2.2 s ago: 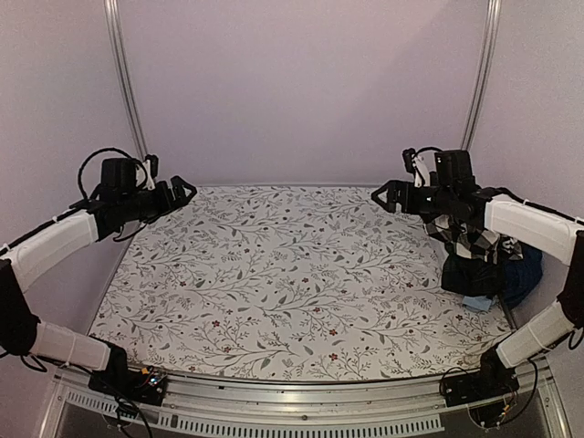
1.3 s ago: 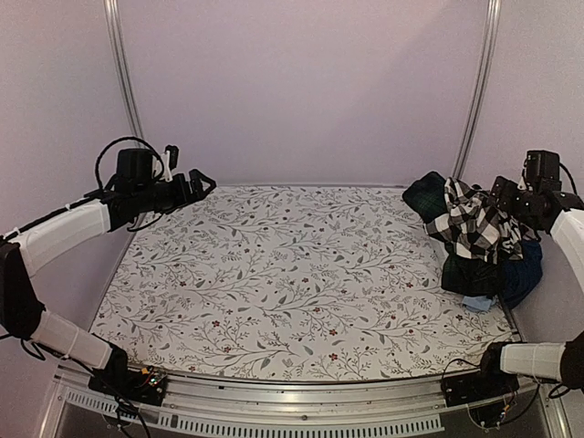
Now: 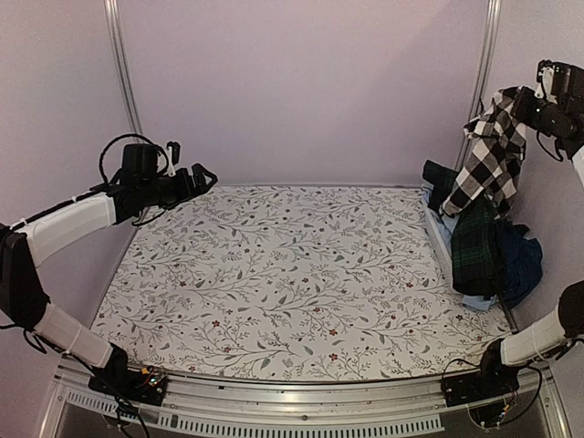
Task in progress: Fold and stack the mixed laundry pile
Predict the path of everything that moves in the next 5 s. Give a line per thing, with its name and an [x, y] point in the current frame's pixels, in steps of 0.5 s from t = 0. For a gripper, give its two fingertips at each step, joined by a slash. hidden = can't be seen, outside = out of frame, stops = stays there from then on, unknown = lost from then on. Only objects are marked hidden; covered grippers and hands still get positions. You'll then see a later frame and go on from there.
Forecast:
black and white checkered shirt: [489, 155] [490, 117] [425, 103] [324, 176] [283, 245] [281, 254] [281, 254] [280, 256] [279, 259] [274, 253] [247, 258]
robot's left gripper: [192, 192]/[217, 180] [194, 189]/[220, 176] [189, 179]/[214, 164] [176, 181]/[198, 163] [193, 195]/[216, 182] [229, 244]/[248, 238] [241, 250]/[247, 246] [244, 253]/[244, 253] [244, 254]/[244, 254] [209, 246]/[209, 246] [165, 213]/[165, 213]
robot's right gripper: [516, 102]/[517, 103] [521, 58]/[522, 59] [444, 18]/[445, 19] [334, 74]/[335, 75] [336, 202]/[362, 203] [312, 200]/[336, 196] [275, 229]/[293, 217] [275, 248]/[292, 235] [292, 248]/[298, 243] [309, 202]/[310, 201] [305, 183]/[306, 183]

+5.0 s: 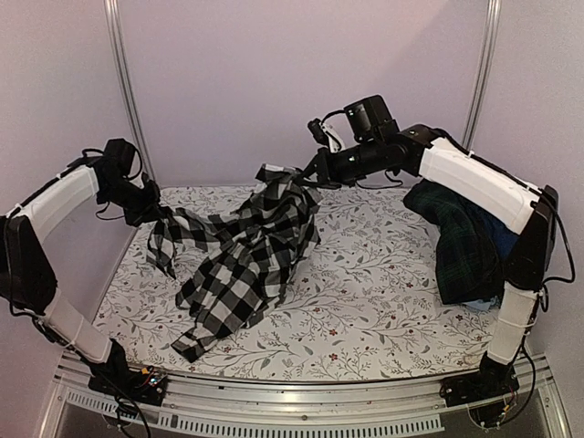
black and white checkered shirt: [245, 257] [276, 263] [280, 265] [282, 265] [278, 261] [283, 264] [290, 269] [295, 273] [302, 274] [301, 285] [297, 292]
robot's left gripper: [166, 217]/[166, 217] [174, 203]/[200, 187] [197, 287]/[228, 274] [200, 316]/[228, 312] [191, 255]/[191, 255] [312, 249]/[313, 250] [205, 244]/[234, 237] [203, 258]/[203, 258] [233, 219]/[233, 219] [213, 342]/[213, 342] [196, 224]/[220, 208]
robot's right gripper: [301, 181]/[302, 182] [356, 216]/[360, 218] [367, 225]/[368, 226] [368, 232]/[369, 233] [365, 232]/[366, 233] [362, 225]/[363, 225] [362, 226]/[363, 227] [368, 231]/[369, 232] [375, 230]/[376, 230] [386, 242]/[387, 242] [372, 282]/[397, 286]

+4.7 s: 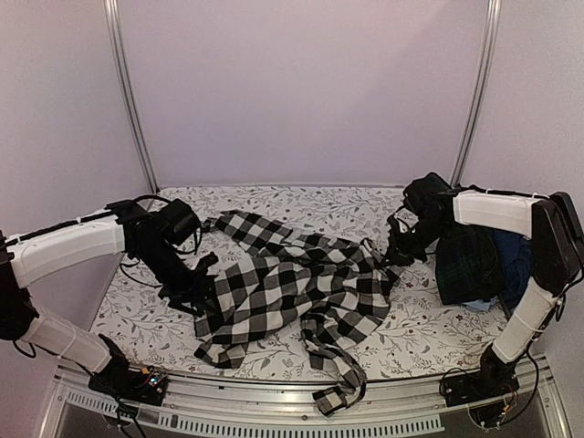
black and white checkered shirt: [297, 292] [297, 292] [298, 292] [299, 287] [297, 274] [297, 272] [294, 267] [298, 265] [311, 268] [317, 269] [325, 258]
robot's left gripper: [204, 315]/[220, 312] [204, 205]/[228, 193] [222, 215]/[245, 209] [256, 208]/[256, 208] [259, 132]/[259, 132] [266, 137]/[266, 137] [265, 116]/[265, 116] [289, 150]/[290, 150] [192, 208]/[217, 204] [244, 231]/[264, 238] [247, 251]/[247, 251]
robot's right gripper: [382, 265]/[383, 266] [367, 240]/[397, 246] [348, 213]/[373, 217] [334, 213]/[350, 212] [329, 234]/[342, 232] [318, 224]/[328, 224] [315, 218]/[318, 219] [326, 195]/[326, 196] [344, 176]/[344, 176] [350, 174]/[350, 174] [359, 167]/[359, 167]

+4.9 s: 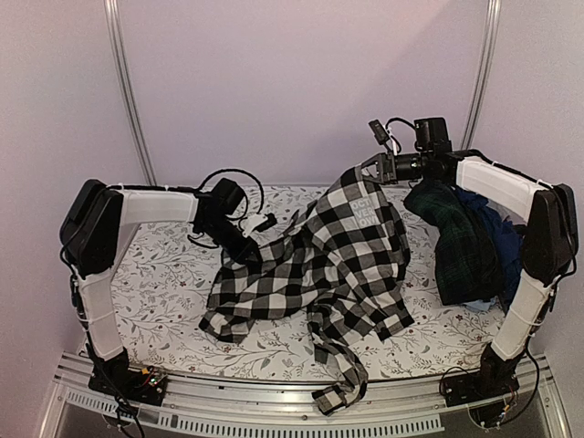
black and white checkered shirt: [319, 267] [339, 234] [339, 255] [346, 262] [353, 262] [354, 263] [354, 263] [337, 237] [310, 202] [283, 170] [280, 214]
robot's left gripper: [258, 261]/[259, 263] [248, 217]/[253, 221] [195, 232]/[226, 235] [234, 263]/[252, 266] [249, 279]/[261, 284] [268, 300]/[277, 314] [271, 295]/[282, 313] [246, 222]/[246, 222] [165, 52]/[165, 52] [95, 23]/[95, 23] [143, 88]/[143, 88]
robot's right gripper: [353, 173]/[353, 173] [382, 130]/[382, 130] [385, 217]/[385, 218] [406, 192]/[406, 192] [409, 191]/[409, 191] [409, 191]/[410, 191] [409, 191]/[409, 192] [408, 183]/[408, 183] [409, 53]/[409, 54] [390, 51]/[390, 51] [412, 60]/[412, 60]

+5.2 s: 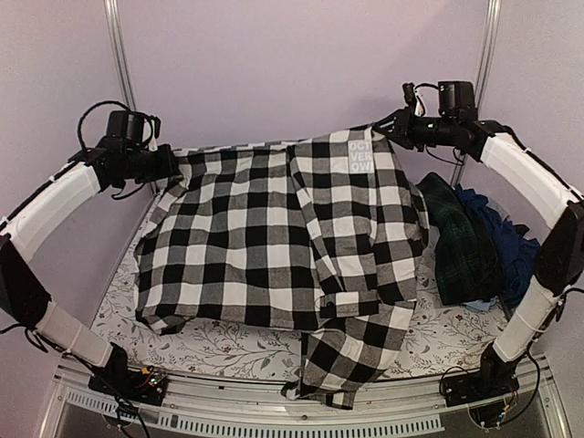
black and white checkered shirt: [285, 246] [276, 294] [276, 293] [276, 291] [279, 287] [281, 284] [281, 284] [282, 282] [287, 272] stops
robot's left gripper: [170, 165]/[176, 163] [174, 193]/[202, 180] [208, 249]/[224, 242] [231, 233]/[242, 229] [225, 224]/[243, 216] [221, 213]/[240, 204] [220, 214]/[240, 206] [220, 215]/[239, 207] [210, 213]/[230, 204] [203, 216]/[225, 206] [209, 257]/[225, 251]
robot's right gripper: [375, 126]/[381, 131] [371, 177]/[389, 190] [341, 218]/[351, 228] [348, 252]/[359, 262] [348, 237]/[361, 246] [342, 289]/[357, 296] [340, 299]/[352, 304] [335, 277]/[336, 277] [344, 115]/[344, 116] [338, 183]/[354, 200] [323, 244]/[343, 254]

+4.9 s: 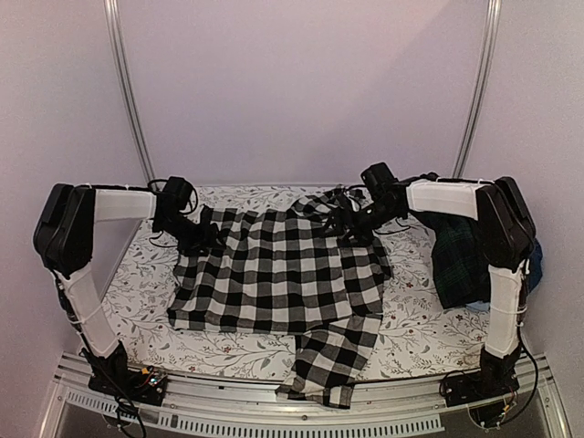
black and white checkered shirt: [287, 277] [288, 274] [289, 267] [289, 262] [283, 260] stops
robot's left gripper: [209, 253]/[225, 247] [218, 241]/[229, 236] [206, 232]/[222, 224] [208, 279]/[218, 275] [174, 268]/[192, 257] [171, 298]/[189, 277] [168, 304]/[185, 278] [161, 308]/[178, 284] [166, 315]/[178, 300] [186, 246]/[186, 246] [168, 300]/[180, 292]
robot's right gripper: [322, 234]/[341, 244] [341, 230]/[358, 242] [355, 215]/[369, 225] [343, 267]/[354, 272] [354, 253]/[368, 259] [309, 259]/[326, 257] [320, 287]/[337, 283] [323, 285]/[339, 283] [324, 285]/[341, 283] [328, 282]/[345, 282] [334, 279]/[351, 280]

